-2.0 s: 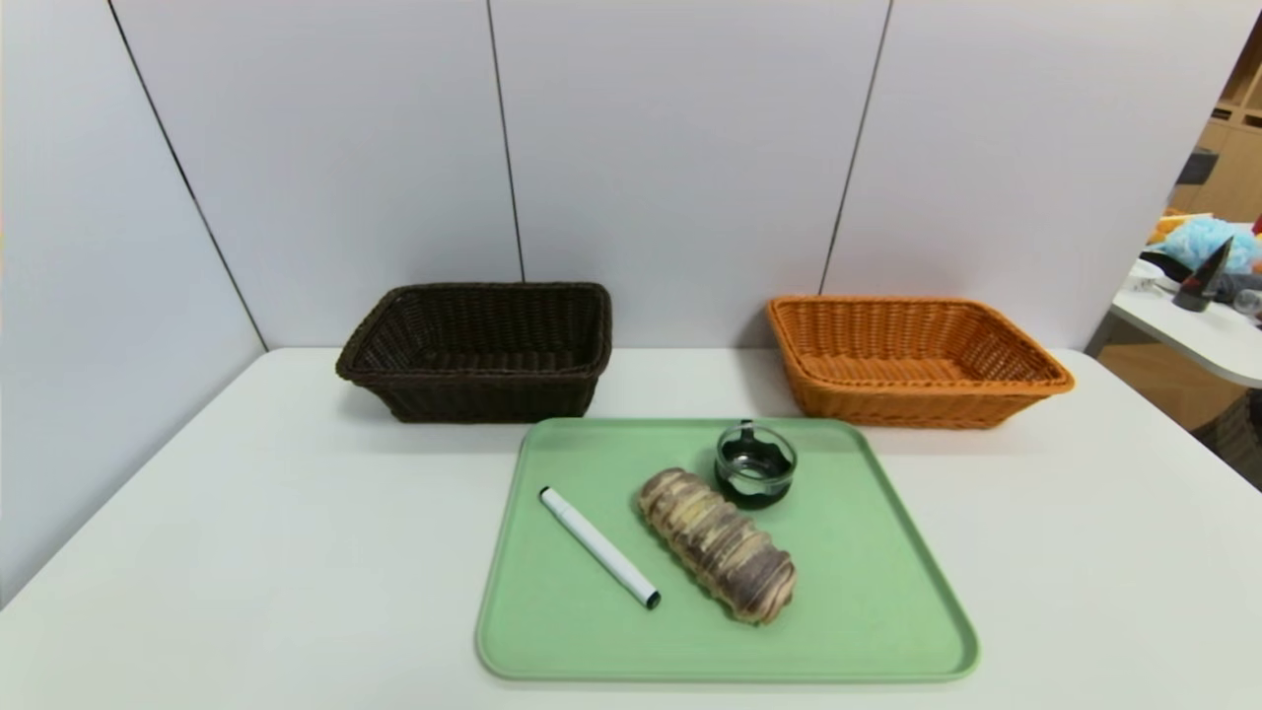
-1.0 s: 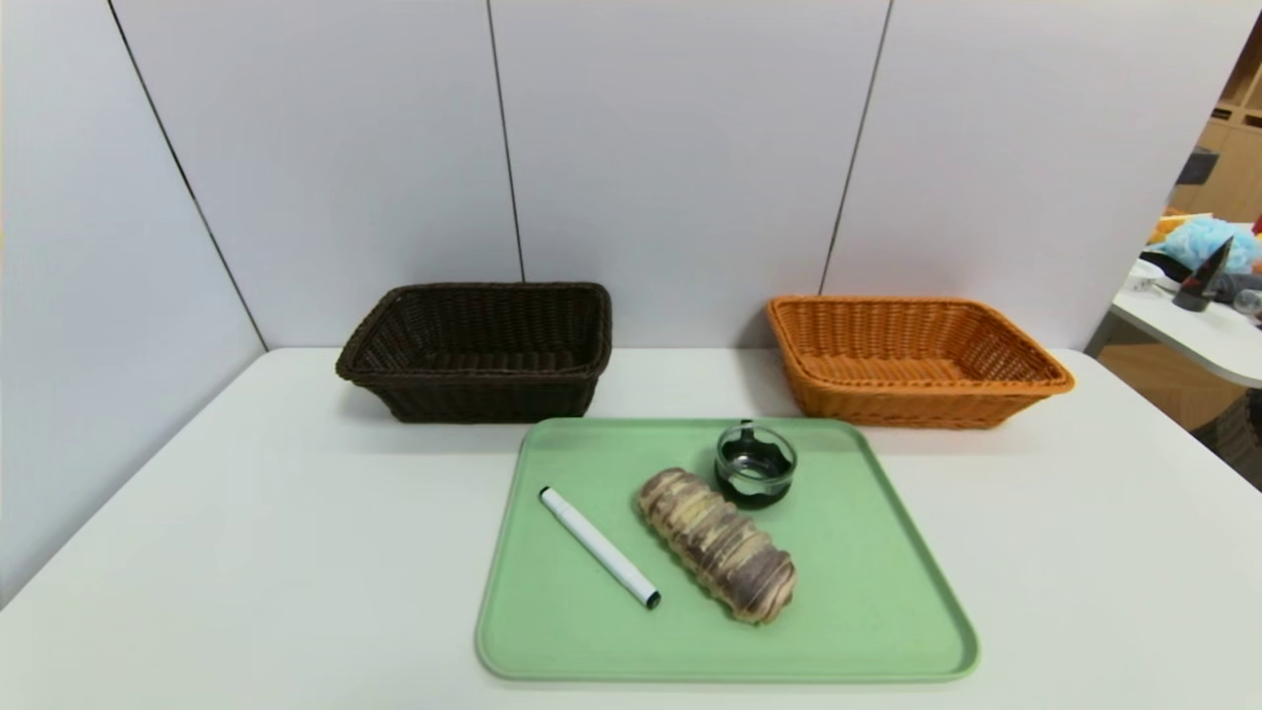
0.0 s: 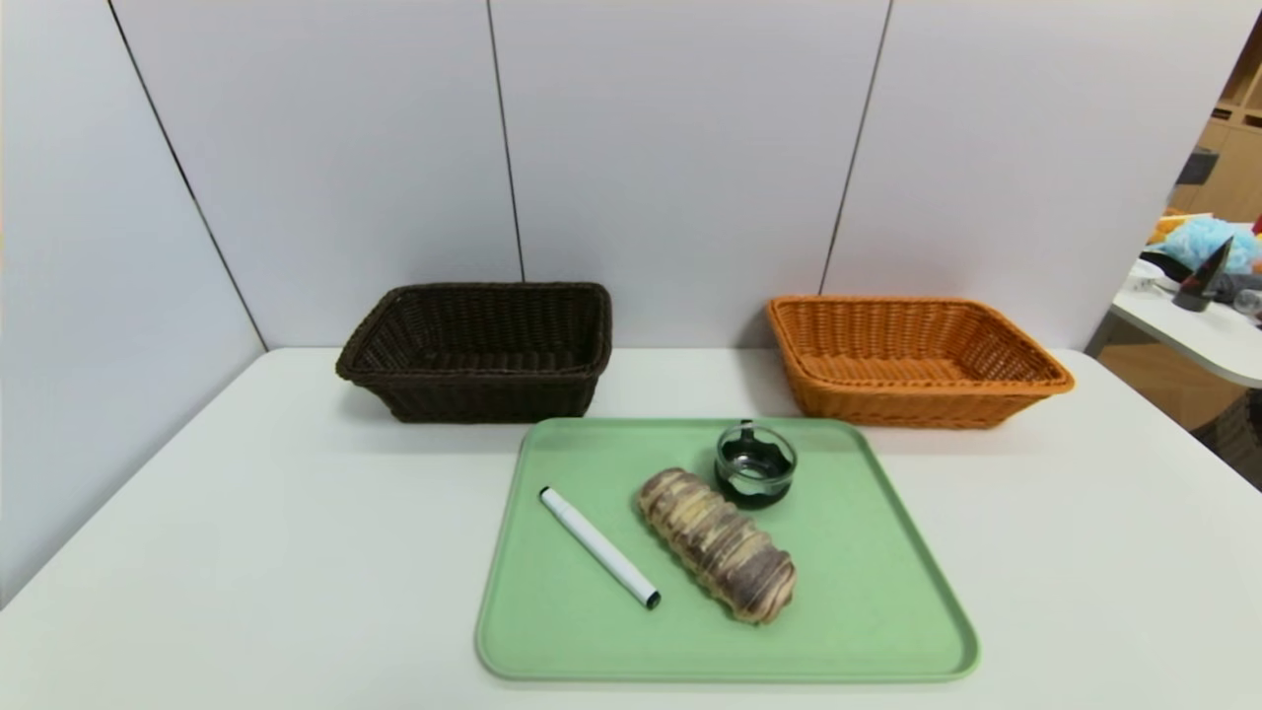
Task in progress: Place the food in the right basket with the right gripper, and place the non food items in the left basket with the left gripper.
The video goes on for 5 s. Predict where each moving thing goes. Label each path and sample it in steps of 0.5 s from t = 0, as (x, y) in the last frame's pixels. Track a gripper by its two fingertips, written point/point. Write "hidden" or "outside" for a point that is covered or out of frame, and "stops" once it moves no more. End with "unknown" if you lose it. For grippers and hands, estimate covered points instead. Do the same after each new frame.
robot's left gripper: outside outside (2, 687)/outside (131, 536)/(242, 550) (288, 455)/(379, 462) (419, 465)/(503, 489) (485, 501)/(577, 526) (492, 502)/(602, 502) (505, 518)/(614, 494) (526, 520)/(627, 486) (522, 540)/(620, 498)
robot's right gripper: outside outside outside (1145, 614)/(1244, 566) (1006, 492)/(1082, 458) (898, 510)/(959, 459) (857, 534)/(915, 477) (854, 545)/(912, 488) (852, 552)/(909, 495) stops

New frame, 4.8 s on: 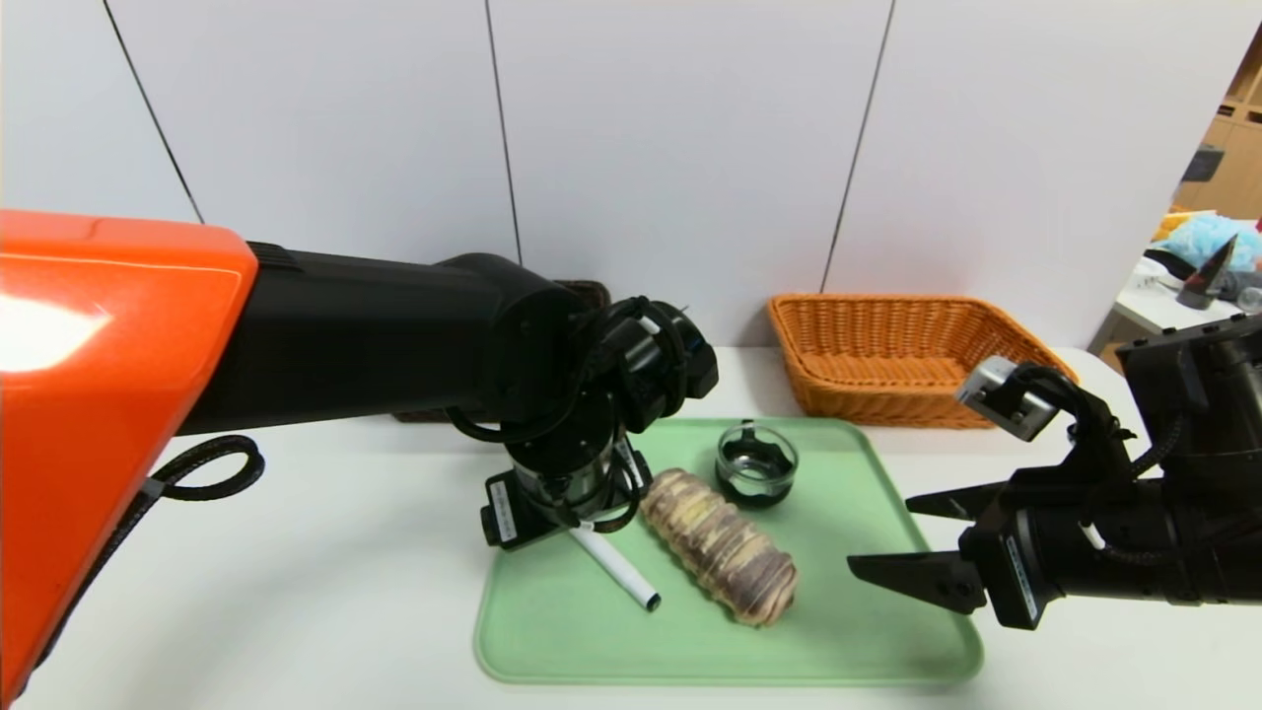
white marker pen: (599, 548) (599, 548) (599, 548) (599, 548) (599, 548) (599, 548) (592, 557) (582, 559) (568, 515) (529, 423) (503, 381)
robot's left gripper: (521, 531)/(622, 492) (524, 546)/(621, 504) (523, 554)/(618, 513) (525, 557)/(619, 517) (527, 560)/(621, 520) (528, 559)/(623, 520) (553, 548)/(596, 531) (570, 539)/(579, 536) (559, 485)/(568, 481) (514, 394)/(522, 390) (472, 329)/(480, 325)

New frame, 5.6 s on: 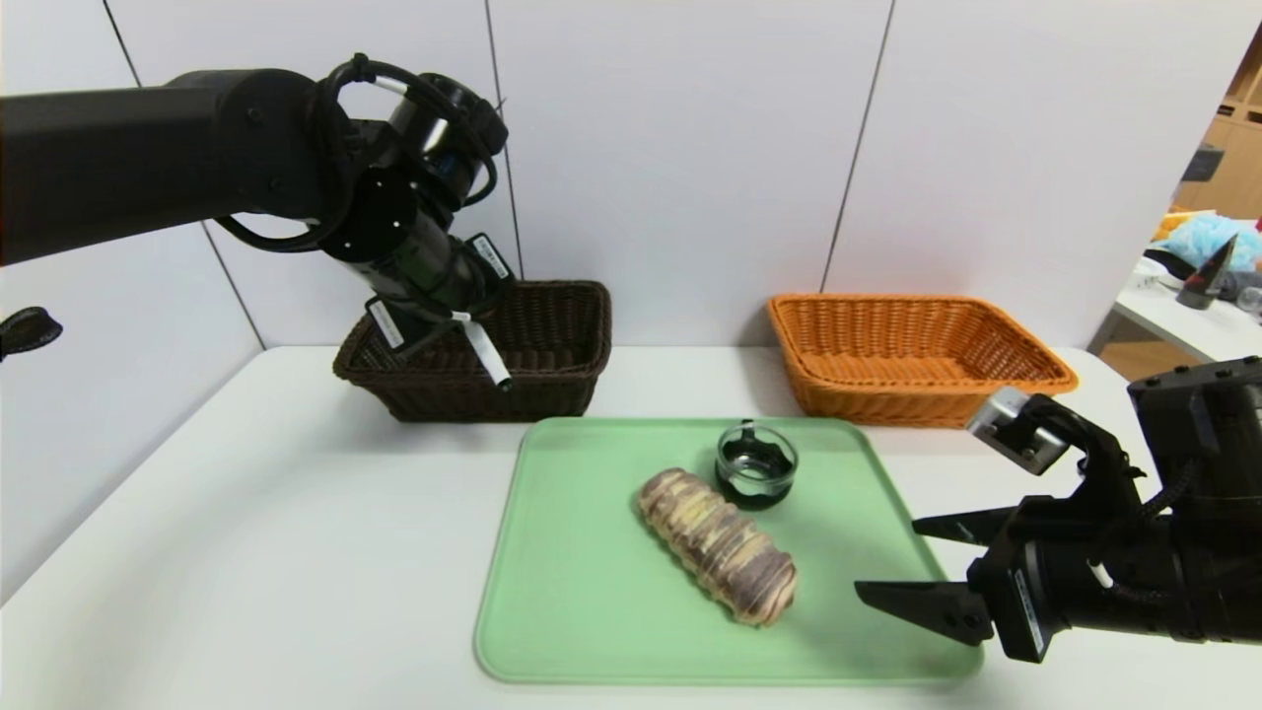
white marker pen: (471, 329) (470, 302) (479, 310) (483, 314) (484, 309) (487, 319) (491, 329) (504, 362) (505, 365) hidden hidden
robot's left gripper: (469, 323)/(476, 318) (469, 298)/(475, 292) (479, 309)/(485, 303) (484, 315)/(490, 309) (481, 303)/(487, 298) (482, 310)/(487, 305) (477, 320)/(493, 304) (463, 330)/(506, 290) (450, 322)/(513, 269) (491, 366)/(581, 313) (583, 412)/(687, 373)

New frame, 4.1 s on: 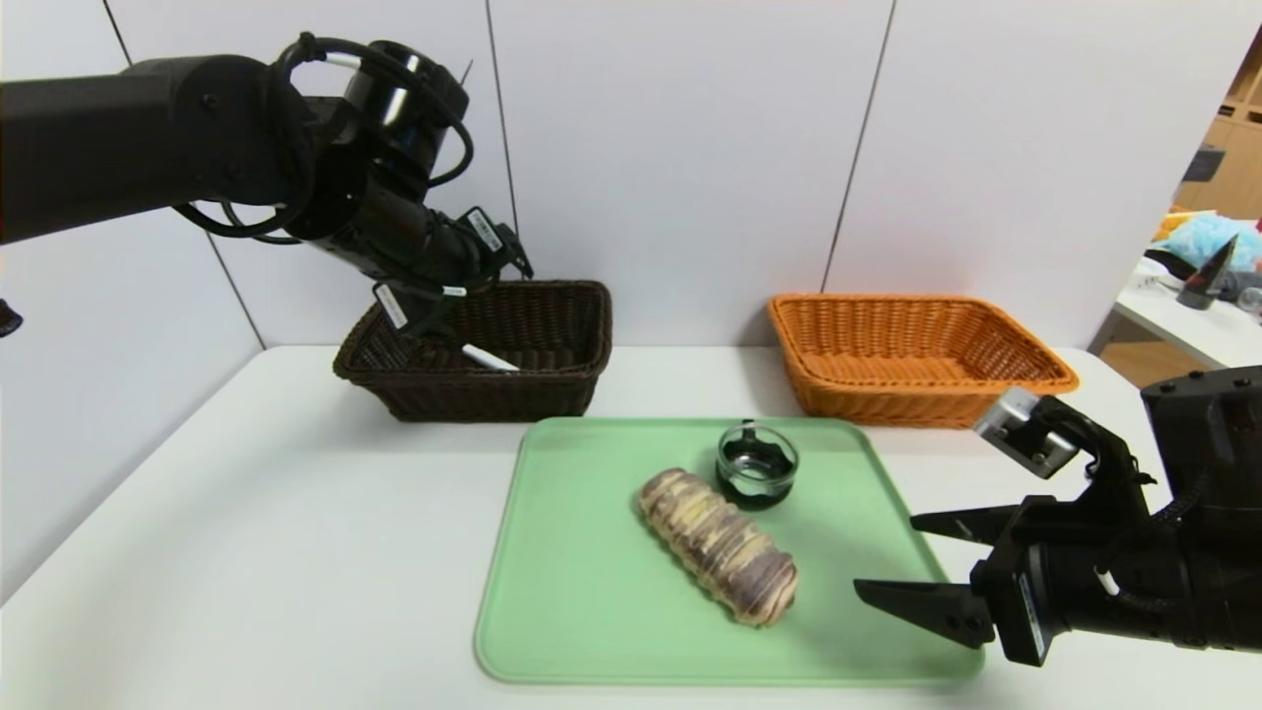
glass cup with black base: (755, 463) (755, 463) (755, 463) (755, 463) (755, 463) (755, 463) (755, 463) (755, 465) (749, 465) (735, 457) (709, 411)
robot's left gripper: (456, 328)/(526, 273) (512, 379)/(608, 329) (606, 423)/(710, 388) (653, 447)/(754, 430) (651, 440)/(748, 442) (652, 446)/(746, 453) (651, 446)/(744, 456) (652, 448)/(744, 458) (681, 449)/(719, 453) (697, 445)/(700, 446) (677, 400)/(680, 400)
robot's right gripper: (860, 577)/(917, 515) (867, 571)/(923, 508) (886, 597)/(943, 532) (907, 622)/(965, 558) (916, 629)/(975, 565) (921, 637)/(980, 570) stops

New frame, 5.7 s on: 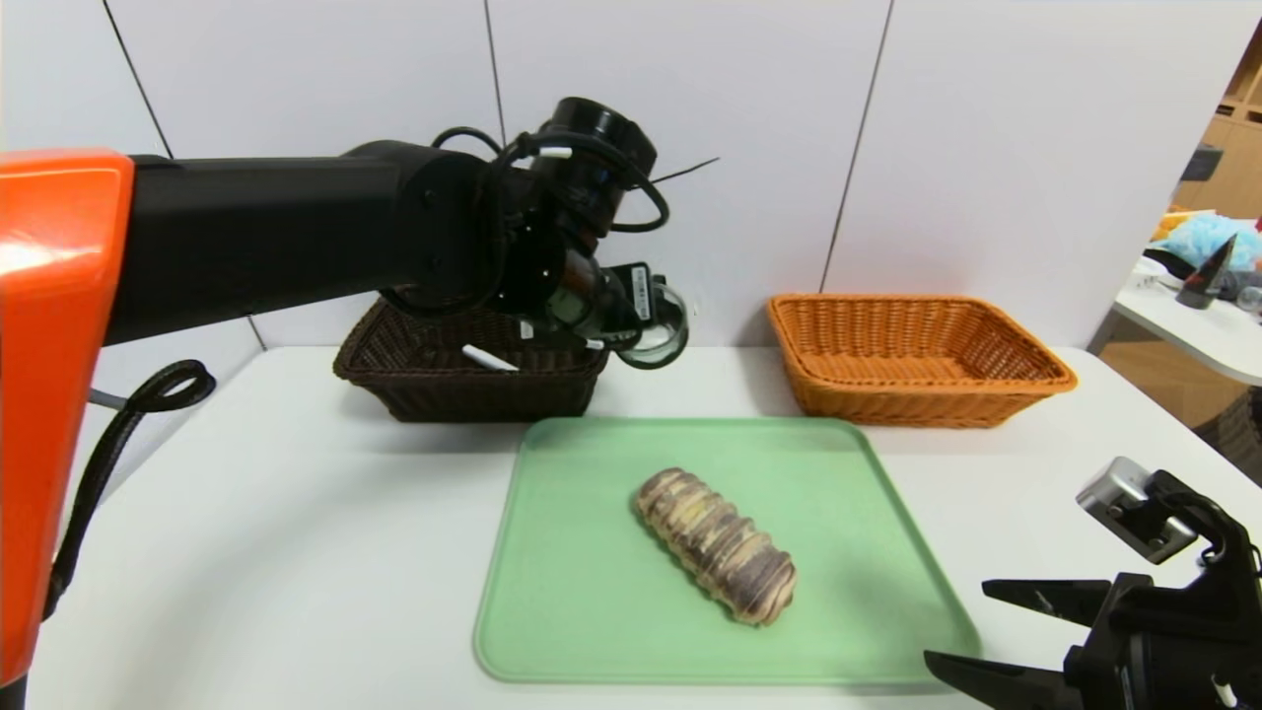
glass cup with black base: (647, 325) (559, 281) (513, 288) (503, 312) (501, 355) stops
robot's left gripper: (608, 318)/(612, 318) (524, 281)/(528, 280) (480, 293)/(483, 292) (478, 317)/(481, 316) (468, 324)/(497, 316) (447, 315)/(510, 297) (456, 330)/(545, 306) (452, 390)/(559, 374) (474, 453)/(587, 453) (516, 459)/(618, 487) (508, 459)/(607, 492)
robot's right gripper: (929, 647)/(987, 580) (929, 648)/(987, 580) (929, 643)/(986, 576) (927, 633)/(985, 566) (925, 634)/(983, 566) (925, 631)/(983, 564) (913, 602)/(968, 531) (866, 595)/(917, 514) (805, 604)/(854, 512) (751, 586)/(804, 498) (687, 545)/(744, 466)

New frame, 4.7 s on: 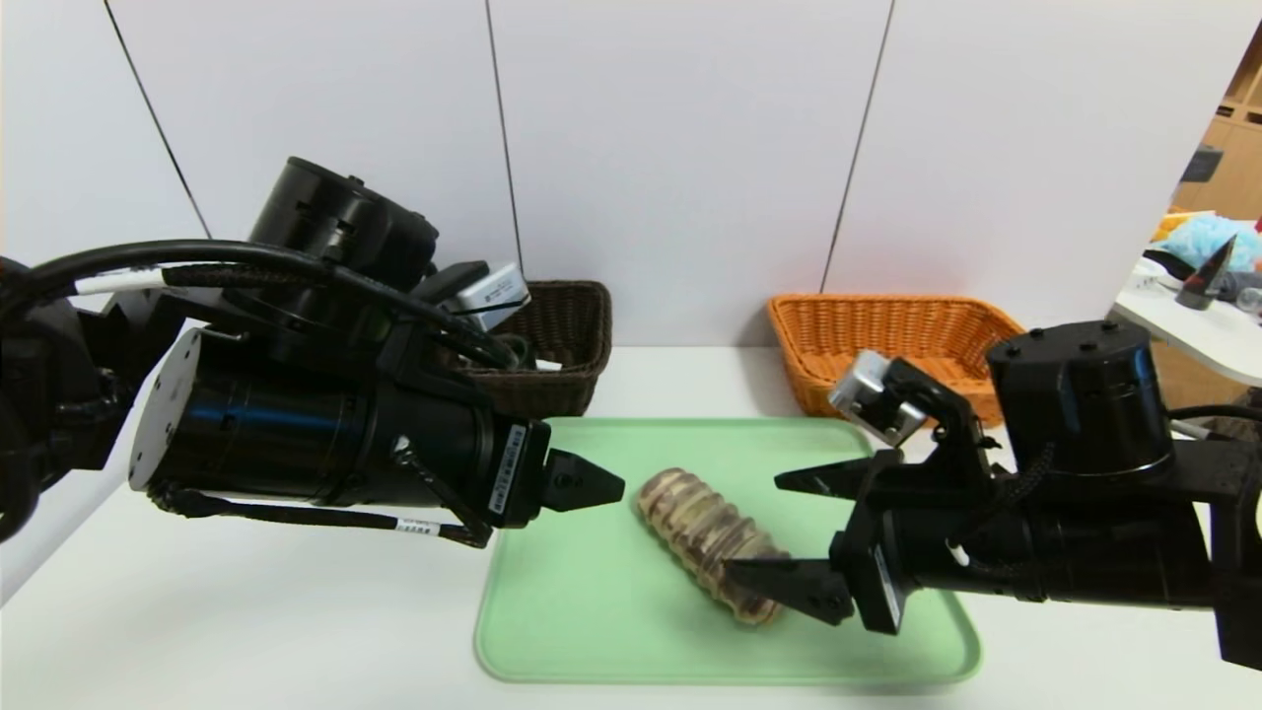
striped bread roll: (716, 546) (716, 546) (716, 546) (716, 546) (716, 546) (716, 546) (716, 546) (715, 547) (713, 549) (744, 513) (797, 452)
robot's left gripper: (518, 454)/(618, 484) (503, 459)/(602, 492) (499, 457)/(598, 490) (500, 454)/(599, 488) (501, 452)/(600, 486) (504, 446)/(603, 478) (504, 446)/(603, 478) (504, 446)/(603, 478) (504, 445)/(603, 478) (503, 441)/(602, 473) (497, 437)/(596, 469)
robot's right gripper: (728, 559)/(783, 477) (676, 552)/(733, 472) (663, 542)/(730, 468) (661, 545)/(738, 479) (659, 545)/(740, 485) (665, 542)/(749, 490) (663, 549)/(746, 498) (665, 556)/(748, 505) (689, 543)/(729, 518) (711, 517)/(714, 516) (737, 457)/(740, 456)

